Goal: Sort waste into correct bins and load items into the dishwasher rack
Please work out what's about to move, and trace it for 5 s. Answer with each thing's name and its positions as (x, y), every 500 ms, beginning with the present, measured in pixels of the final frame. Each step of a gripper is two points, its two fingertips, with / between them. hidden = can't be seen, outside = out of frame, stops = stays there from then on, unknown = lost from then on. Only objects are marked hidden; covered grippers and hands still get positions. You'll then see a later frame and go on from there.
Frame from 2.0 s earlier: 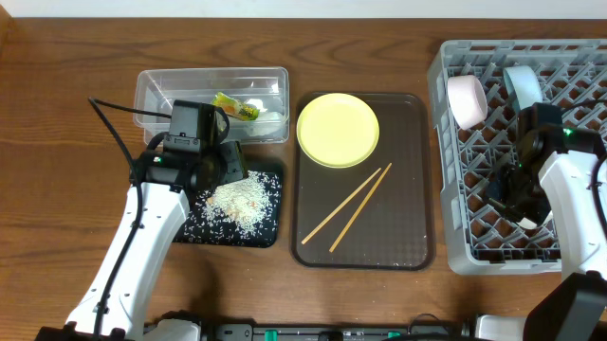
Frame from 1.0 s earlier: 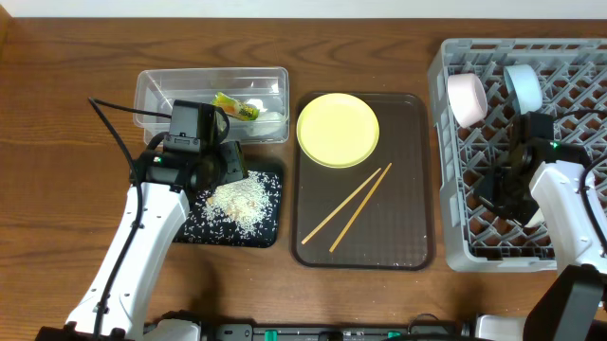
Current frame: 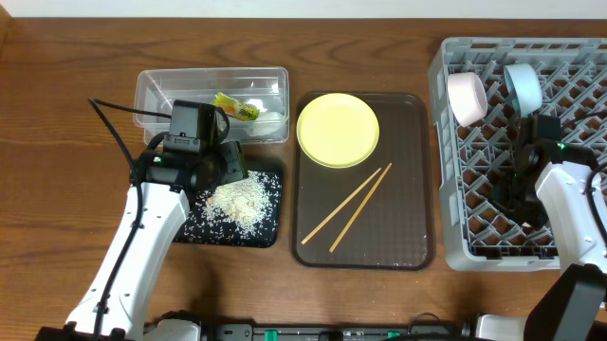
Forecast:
white cup: (531, 207) (529, 204) (527, 203) (516, 193) (511, 189) (517, 189) (526, 189) (534, 189) stops
grey dishwasher rack: (524, 153) (524, 150) (524, 148) (520, 140) (519, 136) (520, 137) (523, 139) stops
wooden chopstick: (360, 207) (360, 207) (360, 207) (352, 204) stops
pink bowl: (467, 99) (468, 95) (469, 93) (466, 83) (464, 79) (466, 80) (469, 82) stops
light blue bowl: (523, 89) (524, 87) (525, 85) (521, 79) (520, 76) (521, 76) (524, 76) stops
robot's right gripper: (515, 216)/(515, 216) (517, 207)/(517, 207) (521, 200)/(521, 200) (493, 183)/(493, 183) (450, 181)/(450, 181) (424, 200)/(424, 200) (444, 216)/(444, 216) (453, 209)/(453, 209) (424, 197)/(424, 197) (452, 190)/(452, 190) (456, 179)/(456, 179)

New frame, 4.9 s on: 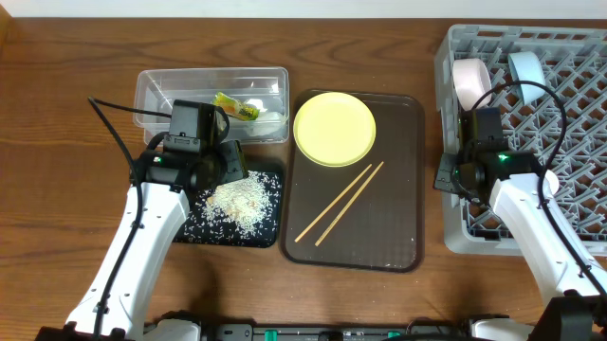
robot's right gripper: (454, 179)/(454, 179) (460, 170)/(460, 170) (412, 185)/(413, 184) (412, 220)/(412, 220) (425, 217)/(425, 217) (424, 204)/(424, 204) (378, 249)/(378, 249) (358, 279)/(358, 279) (366, 279)/(366, 279) (369, 284)/(369, 284) (372, 269)/(372, 269)

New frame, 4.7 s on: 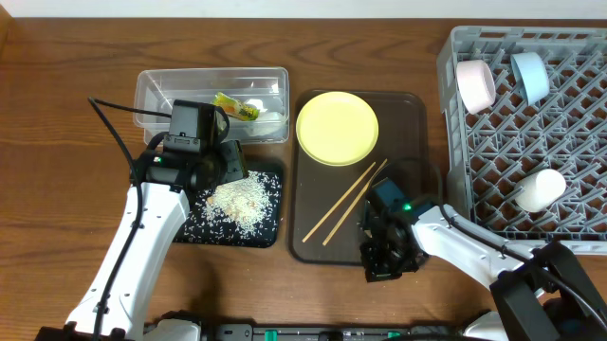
brown tray: (360, 179) (361, 167) stops
yellow plate: (337, 129) (336, 117) stops
wooden chopstick: (355, 202) (357, 190) (357, 190) (357, 190) (358, 191) (360, 194) (411, 162) (466, 154) (479, 156) (478, 161) (474, 174)
robot's right gripper: (368, 280)/(368, 280) (372, 267)/(372, 267) (355, 236)/(361, 234) (355, 127)/(378, 122) (357, 180)/(371, 181) (358, 192)/(359, 192) (408, 164)/(408, 164) (471, 154)/(471, 154) (478, 157)/(478, 157) (480, 156)/(483, 156) (446, 145)/(458, 146)

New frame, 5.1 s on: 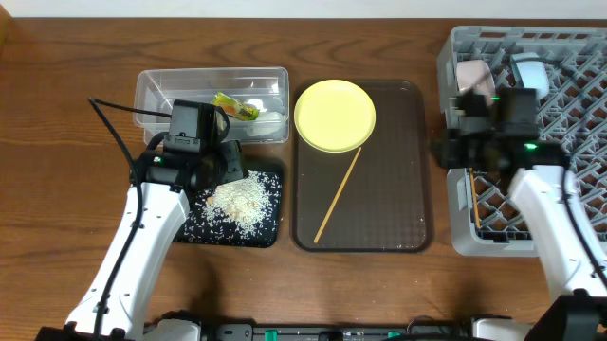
yellow plate: (335, 116) (335, 116) (335, 116) (342, 116) (342, 116) (342, 116) (342, 116) (344, 119) (384, 116) (439, 110) (492, 124)
wooden chopstick: (338, 195) (338, 195) (347, 197) (411, 170) (475, 167) (476, 174) stops
robot's right gripper: (431, 144)/(444, 144) (342, 183)/(356, 181) (347, 191)/(347, 191) (411, 168)/(411, 168) (477, 158)/(477, 158) (468, 159)/(486, 161) (418, 107)/(436, 106) (374, 131)/(384, 132) (385, 145)/(385, 145) (467, 111)/(467, 111) (583, 107)/(583, 107)

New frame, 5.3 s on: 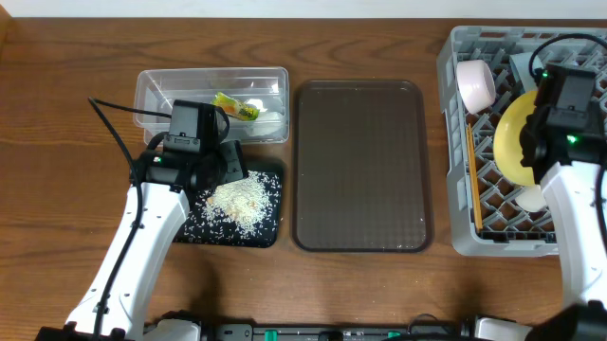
yellow plate: (527, 138) (517, 142) (516, 138) stops
robot's left gripper: (217, 166)/(242, 160) (214, 165)/(245, 158) (212, 166)/(247, 161) (208, 205)/(247, 202) (190, 210)/(238, 212) (188, 210)/(236, 212) (188, 210)/(237, 212) (188, 210)/(236, 212) (188, 210)/(236, 212) (188, 210)/(237, 212) (181, 211)/(230, 211)
robot's right gripper: (581, 122)/(581, 122) (520, 100)/(562, 100) (448, 119)/(491, 121) (445, 158)/(484, 164) (461, 196)/(514, 202) (460, 211)/(512, 218) (458, 189)/(514, 188) (441, 191)/(495, 185) (436, 197)/(488, 192) stops

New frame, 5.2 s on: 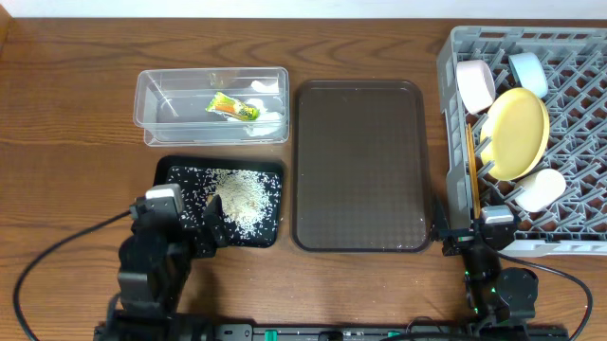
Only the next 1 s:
robot's left gripper: (170, 202)/(217, 198) (175, 190)/(222, 192) (175, 193)/(222, 195)

